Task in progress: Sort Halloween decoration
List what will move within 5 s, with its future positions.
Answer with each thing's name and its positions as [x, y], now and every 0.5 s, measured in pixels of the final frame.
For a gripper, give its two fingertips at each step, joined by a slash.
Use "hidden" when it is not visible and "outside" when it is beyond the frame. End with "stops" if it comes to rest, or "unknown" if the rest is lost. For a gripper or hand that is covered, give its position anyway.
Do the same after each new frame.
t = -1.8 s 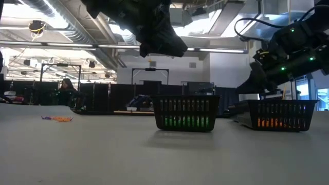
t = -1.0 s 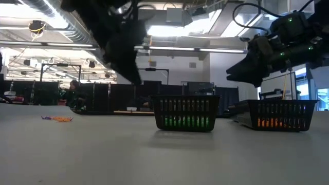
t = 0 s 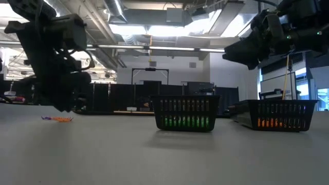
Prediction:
robot's left gripper: [63, 111]/[68, 111] [47, 113]/[52, 114] [43, 117]/[48, 119] [47, 119]/[47, 119] [63, 107]/[63, 107] [59, 109]/[61, 110] [60, 114]/[66, 116] [58, 121]/[63, 123] [63, 119]/[64, 119] [97, 94]/[97, 94] [169, 42]/[169, 42]

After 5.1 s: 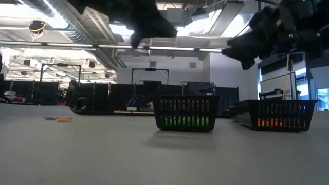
orange toy spider: hidden hidden hidden hidden [195, 35] [195, 37] [210, 55] [248, 96] hidden hidden hidden
robot's left gripper: [177, 34]/[177, 34] [195, 36]/[195, 36] [197, 30]/[197, 30] [196, 32]/[196, 32] [195, 35]/[195, 35] [194, 37]/[195, 34] [178, 44]/[180, 37] [169, 53]/[172, 47] [164, 60]/[167, 55] [102, 97]/[106, 99] [71, 113]/[75, 116]
robot's right gripper: [227, 44]/[222, 53] [227, 31]/[219, 42] [206, 31]/[199, 42] [200, 26]/[192, 38] [197, 29]/[195, 32] [197, 32]/[197, 32] [210, 41]/[210, 41] [250, 92]/[250, 92] [248, 95]/[246, 97] [235, 78]/[233, 82] [235, 78]/[233, 82]

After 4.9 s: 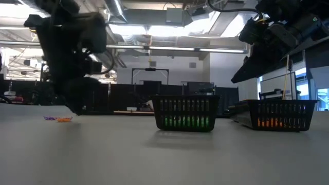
robot's left gripper: [75, 112]/[79, 115] [74, 100]/[79, 101] [51, 115]/[57, 115] [46, 119]/[52, 119] [52, 117]/[53, 117] [123, 59]/[123, 59] [143, 42]/[143, 42] [169, 34]/[169, 34] [188, 34]/[188, 34] stops
robot's right gripper: [235, 78]/[233, 82] [235, 78]/[232, 81] [233, 76]/[231, 80] [232, 76]/[230, 80] [232, 76]/[230, 80] [222, 58]/[220, 64] [202, 48]/[199, 55] [188, 43]/[184, 52] [189, 41]/[184, 51] [187, 28]/[182, 37] [187, 32]/[182, 41]

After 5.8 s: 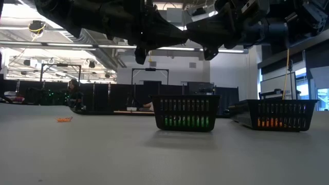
purple toy spider: hidden hidden [180, 46] [179, 49] hidden hidden hidden hidden hidden hidden [175, 85]
black basket with green decorations: [185, 113] [185, 113] [185, 113] [185, 113] [185, 113] [185, 113] [185, 113] [184, 112] [180, 112] [173, 113] [171, 113]
robot's left gripper: [186, 38]/[186, 38] [186, 39]/[186, 39] [184, 45]/[186, 38] [181, 54]/[183, 47] [178, 61]/[181, 54] [177, 70]/[181, 64] [174, 81]/[176, 77] [179, 110]/[181, 109] [173, 128]/[174, 128] [169, 119]/[169, 119] [181, 88]/[181, 88]
robot's right gripper: [187, 27]/[184, 33] [186, 30]/[186, 31] [184, 36]/[184, 36] [185, 46]/[185, 46] [200, 43]/[200, 43] [201, 44]/[201, 44] [201, 46]/[201, 46] [201, 48]/[201, 48] [202, 50]/[202, 50] stops

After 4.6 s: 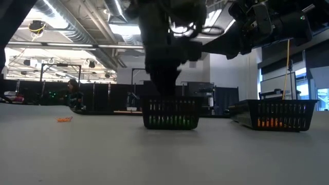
purple toy spider: hidden [175, 85] [202, 54] [204, 33] [206, 12] [207, 5] [207, 5] [207, 18] [207, 41] [207, 65] [234, 77]
robot's left gripper: [172, 108]/[172, 108] [183, 85]/[183, 85] [214, 52]/[214, 52] [209, 31]/[209, 31] outside outside outside outside [214, 5]/[214, 5] stops
robot's right gripper: [202, 50]/[202, 50] [203, 53]/[203, 53] [207, 59]/[207, 59] [213, 53]/[213, 53] [214, 31]/[207, 36] [215, 10]/[198, 24] [210, 10]/[201, 18] [205, 16]/[205, 16] [197, 40]/[197, 40] [199, 64]/[199, 64] [237, 83]/[237, 83]

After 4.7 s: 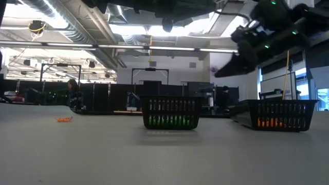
purple toy spider: [214, 70] [241, 79] hidden hidden hidden hidden hidden hidden hidden hidden hidden
orange toy spider: [64, 120] [64, 120] [64, 120] [64, 120] [64, 120] [64, 120] [76, 120] [88, 113] [99, 103] [144, 47] [163, 30]
purple toy spider: [67, 119] [67, 119] [67, 119] [67, 119] [67, 119] [67, 119] [74, 120] [79, 120] [82, 120] stops
black basket with green decorations: [171, 113] [171, 113] [171, 113] [171, 113] [171, 113] [171, 113] [182, 113] [189, 113] [194, 113] stops
black basket with orange decorations: [276, 115] [276, 115] [276, 115] [276, 115] [276, 115] [276, 115] [284, 116] [289, 116] [294, 116] stops
black plastic basket: [252, 113] [252, 113] [252, 113] [252, 113] [252, 113] [252, 113] [257, 113] [261, 114] stops
robot's left gripper: [214, 6]/[214, 6] [214, 6]/[214, 6] [214, 6]/[214, 6] [166, 60]/[166, 60] [89, 86]/[89, 86] [60, 111]/[60, 115] [60, 124]/[62, 127] [70, 129]/[70, 129] [89, 106]/[89, 106] [141, 31]/[141, 31] [178, 36]/[178, 36]
robot's right gripper: [214, 76]/[214, 76] [245, 88]/[246, 88] [244, 92]/[249, 95] [241, 85]/[243, 91] [234, 56]/[233, 64] [235, 43]/[232, 52] [235, 44]/[232, 53] [235, 44]/[232, 53] [235, 45]/[232, 54] [239, 34]/[233, 45] [228, 26]/[221, 39]

